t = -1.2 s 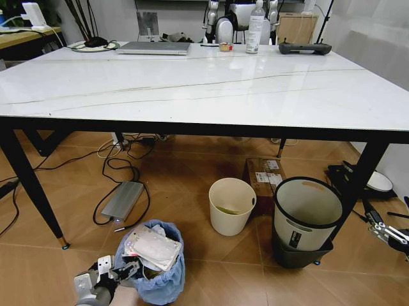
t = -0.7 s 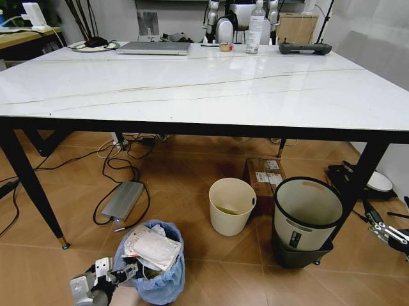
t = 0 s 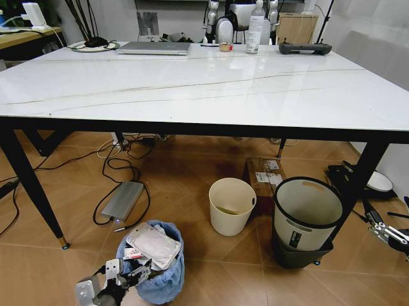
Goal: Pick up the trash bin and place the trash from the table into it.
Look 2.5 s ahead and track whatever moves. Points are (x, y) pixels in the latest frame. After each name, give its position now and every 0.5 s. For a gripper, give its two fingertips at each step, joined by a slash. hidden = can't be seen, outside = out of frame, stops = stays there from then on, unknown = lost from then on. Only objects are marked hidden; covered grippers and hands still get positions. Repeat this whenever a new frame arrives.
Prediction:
robot's left gripper: (125, 267)/(149, 261) (116, 272)/(143, 267) (111, 245)/(139, 243) (113, 203)/(144, 208) (110, 205)/(140, 208) unknown

